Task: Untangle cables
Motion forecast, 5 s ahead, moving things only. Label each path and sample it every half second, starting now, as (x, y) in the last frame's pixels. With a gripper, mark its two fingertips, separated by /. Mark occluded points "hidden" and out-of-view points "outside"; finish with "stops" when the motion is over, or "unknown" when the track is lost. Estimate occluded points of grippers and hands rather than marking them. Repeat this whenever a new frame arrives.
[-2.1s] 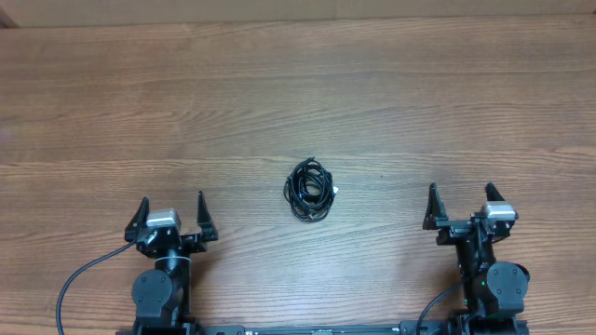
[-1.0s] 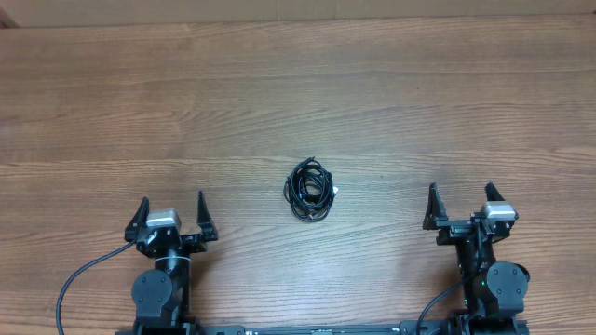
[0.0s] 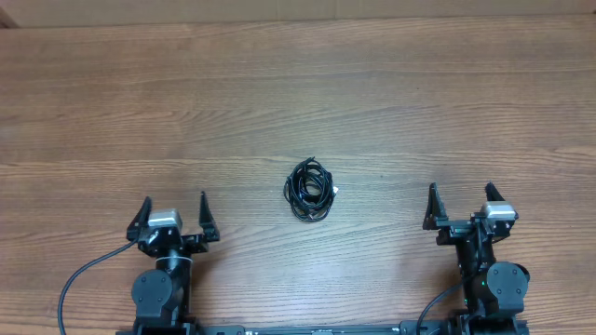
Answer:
long coiled black USB cable: (310, 191) (310, 191) (310, 191) (310, 191) (310, 191) (310, 191) (310, 191) (314, 192) (324, 177) (336, 164) (339, 174)
short black cable: (309, 187) (309, 187) (309, 187) (309, 187) (309, 187) (309, 187) (309, 187) (312, 189) (330, 169) (351, 150) (348, 155)
robot's left gripper: (152, 198)/(202, 194) (212, 188)/(254, 218) (211, 206)/(256, 246) (202, 182)/(249, 201) (232, 184)/(270, 185) (248, 191)/(291, 182) (266, 203)/(293, 194) (290, 200)/(291, 200) (324, 155)/(324, 155) (348, 127)/(348, 127) (384, 118)/(384, 118)
robot's right gripper: (434, 186)/(485, 185) (434, 186)/(485, 185) (409, 201)/(451, 176) (438, 175)/(490, 156) (404, 159)/(442, 156) (388, 171)/(422, 183) (388, 177)/(421, 188) (389, 177)/(420, 188) (385, 170)/(412, 178) (368, 165)/(391, 169) (380, 147)/(396, 152)

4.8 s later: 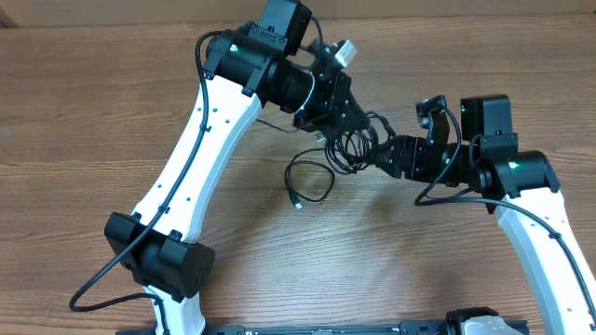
long coiled black USB cable: (339, 161) (340, 193) (314, 186) (331, 174) (337, 128) (306, 161) (309, 168) (311, 170) (312, 170) (313, 172) (338, 186)
short black cable: (355, 145) (338, 170) (319, 162) (344, 146) (349, 100) (296, 122) (305, 120) (307, 118) (322, 123) (332, 122) (400, 118)
robot's left gripper: (370, 123)/(370, 123) (368, 116)/(368, 116) (303, 114)/(303, 114) (355, 92)/(355, 92) (354, 59)/(354, 59) (272, 76)/(272, 76) (314, 64)/(314, 64) (310, 50)/(310, 50) (337, 67)/(337, 67) (307, 71)/(331, 56) (236, 92)/(293, 65)
robot's right gripper: (370, 155)/(388, 159) (417, 156)/(424, 158) (380, 145)/(399, 150) (342, 157)/(369, 154) (361, 155)/(385, 158) (392, 135)/(416, 142) (345, 131)/(373, 136) (330, 147)/(360, 118) (314, 135)/(339, 99) (338, 81)/(338, 81) (460, 19)/(460, 19)

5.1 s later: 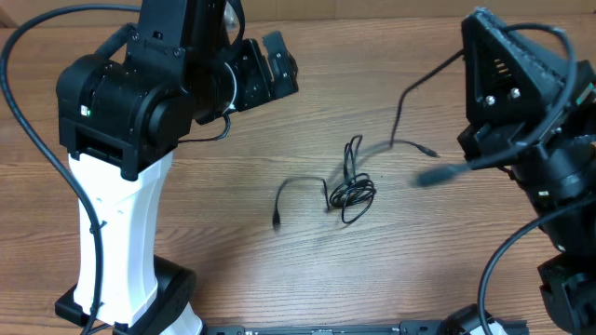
long coiled black USB cable: (344, 189) (343, 192) (343, 195) (343, 195) (341, 195) (329, 195) stops
short black cable: (417, 117) (416, 116) (415, 114) (415, 114) (404, 112) (430, 122) (444, 156) (422, 159) (400, 169) (388, 170) (389, 170)
robot's left gripper: (239, 91)/(298, 70) (280, 131)/(333, 131) (297, 155)/(342, 148) (304, 178)/(343, 157) (330, 165)/(330, 164) (239, 172)/(240, 172) (224, 168)/(225, 168) (233, 174)/(269, 156) (231, 180)/(273, 160) stops
robot's right gripper: (472, 17)/(472, 17) (470, 4)/(470, 4) (465, 7)/(465, 7) (456, 12)/(456, 12) (445, 12)/(445, 12) outside outside outside (514, 54)/(530, 62) (455, 96)/(500, 114) (422, 129)/(462, 148)

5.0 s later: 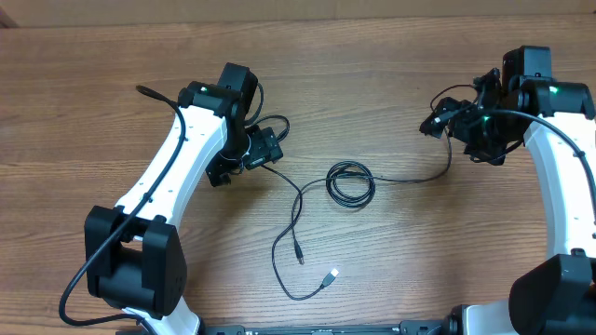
long coiled black USB cable: (326, 194) (326, 194) (326, 194) (326, 194) (326, 194) (326, 194) (326, 194) (329, 193) (338, 190) (346, 187) (346, 187)
short black cable: (389, 170) (392, 162) (389, 156) (383, 145) (383, 145) (383, 145) (382, 144) (390, 125) (426, 65) (470, 21) (494, 38)
robot's right gripper: (422, 129)/(462, 148) (448, 121)/(490, 147) (503, 136)/(547, 167) (441, 140)/(479, 165) (423, 158)/(448, 182) (405, 167)/(428, 188) (414, 165)/(421, 172) (435, 140)/(435, 140) (482, 10)/(482, 10) outside outside

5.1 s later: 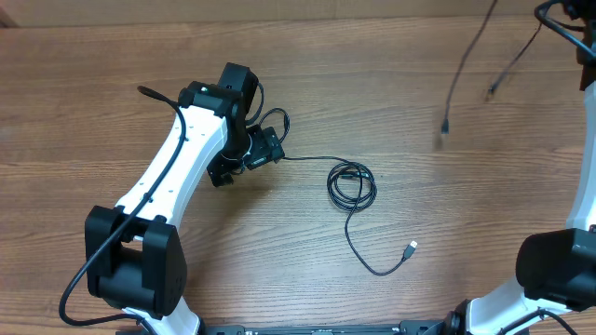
short black cable: (498, 42) (472, 35) (498, 65) (508, 74) (511, 77) (511, 77) (511, 77) (510, 55) (499, 74) (496, 80) (496, 80)
robot's right gripper: outside outside outside/(571, 34) (540, 56)/(556, 99) (448, 78)/(473, 102) (437, 111)/(452, 122) (441, 117)/(444, 119) (462, 53)/(462, 53) (472, 9)/(502, 39) (547, 56)/(576, 92) (523, 92)/(545, 124)

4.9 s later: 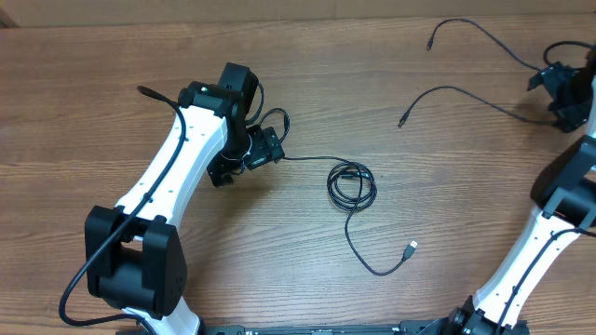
short black cable: (496, 80) (496, 80) (495, 72) (495, 71) (495, 71) (495, 71) (494, 69) (493, 64) stops
robot's right gripper: (531, 90)/(553, 123) (511, 98)/(528, 128) (515, 102)/(517, 106) (552, 33)/(552, 34) (453, 53)/(474, 75) (402, 96)/(424, 107) (408, 106)/(410, 107) (435, 33)/(435, 33) (478, 10)/(510, 39) (512, 76)/(537, 108) (534, 95)/(555, 126)

